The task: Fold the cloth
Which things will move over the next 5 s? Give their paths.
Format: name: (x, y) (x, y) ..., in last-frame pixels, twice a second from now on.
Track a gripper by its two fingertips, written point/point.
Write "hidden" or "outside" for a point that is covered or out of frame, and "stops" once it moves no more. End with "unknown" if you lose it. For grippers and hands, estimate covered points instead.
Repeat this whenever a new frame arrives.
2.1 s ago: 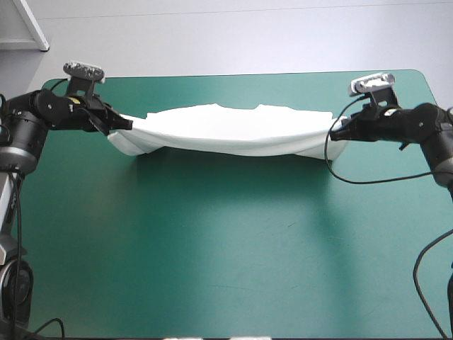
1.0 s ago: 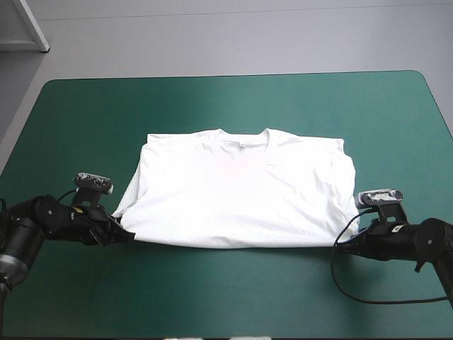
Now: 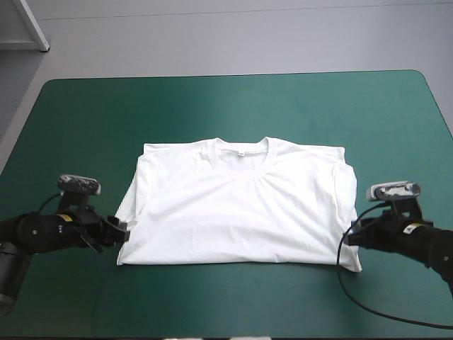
left gripper: (128, 238)/(127, 225) (124, 227)/(124, 214) (119, 220)/(122, 208) (117, 226)/(122, 213) (118, 229)/(128, 214) (140, 222)/(146, 211) (162, 216)/(164, 207) (180, 225)/(181, 216) (164, 231)/(165, 220) (149, 248)/(147, 236) (148, 262)/(139, 249)
right gripper: (346, 243)/(352, 223) (356, 217)/(363, 188) (363, 197)/(370, 162) (362, 197)/(368, 163) (362, 197)/(368, 163) (362, 197)/(368, 163) (362, 196)/(367, 162) (359, 197)/(364, 162) (360, 209)/(366, 175) (358, 234)/(367, 202) (355, 251)/(367, 221)

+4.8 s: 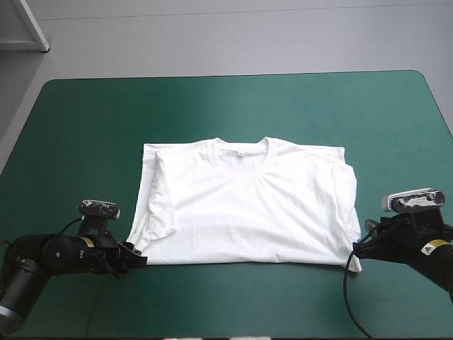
white t-shirt: (244, 203) (244, 203) (244, 203) (244, 203) (244, 203) (244, 206) (236, 226) (231, 223) (232, 214) (236, 209) (236, 205)
left gripper: (146, 265)/(142, 253) (150, 259)/(136, 245) (151, 257)/(142, 246) (149, 260)/(150, 253) (149, 260)/(151, 254) (143, 263)/(145, 256) (123, 290)/(126, 282) (115, 281)/(118, 274) (126, 239)/(128, 232) (142, 201)/(145, 195) (151, 188)/(154, 182)
right gripper: (355, 252)/(366, 222) (355, 250)/(367, 220) (349, 254)/(362, 229) (338, 261)/(352, 246) (336, 268)/(337, 262) (338, 273)/(337, 266) (344, 292)/(343, 285) (349, 278)/(348, 271) (342, 232)/(341, 225) (333, 194)/(332, 188) (326, 179)/(325, 172)

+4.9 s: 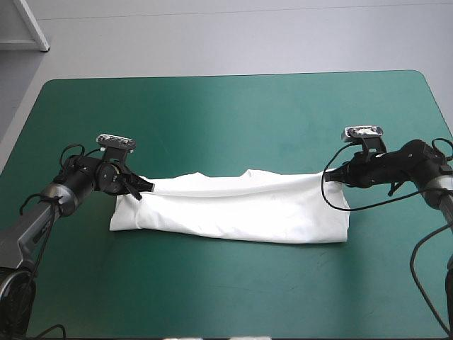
white t-shirt: (236, 205) (232, 203) (231, 203) (231, 203) (231, 203) (231, 203) (230, 203) (227, 200) (208, 194) (194, 189) (182, 192)
left gripper: (151, 191)/(154, 185) (150, 170)/(153, 164) (170, 163)/(170, 155) (214, 186)/(216, 179) (226, 202)/(230, 195) (226, 202)/(231, 195) (226, 202)/(231, 195) (226, 201)/(231, 194) (227, 200)/(232, 193) (186, 178)/(190, 171) (147, 176)/(151, 168)
right gripper: (326, 180)/(325, 174) (326, 170)/(325, 163) (331, 159)/(330, 152) (343, 174)/(341, 167) (336, 200)/(338, 193) (325, 204)/(333, 193) (318, 206)/(318, 197) (315, 193)/(314, 186) (285, 169)/(283, 162) (245, 155)/(243, 148) (189, 169)/(187, 162)

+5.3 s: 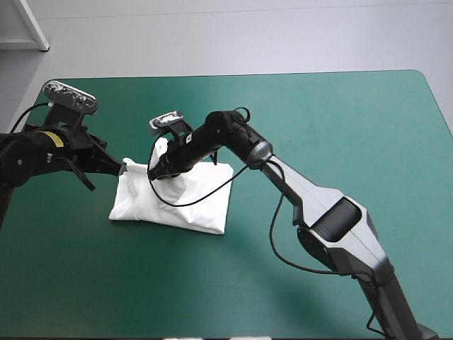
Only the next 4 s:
white t-shirt: (173, 195) (170, 196) (168, 196) (168, 196) (171, 196) (185, 195) (233, 191) (305, 187) (365, 183)
right gripper: (150, 179)/(148, 174) (122, 192)/(119, 186) (123, 199)/(120, 193) (169, 198)/(167, 192) (210, 197)/(208, 190) (226, 195)/(224, 188) (273, 192)/(269, 183) (341, 188)/(335, 176) (397, 185)/(389, 170)

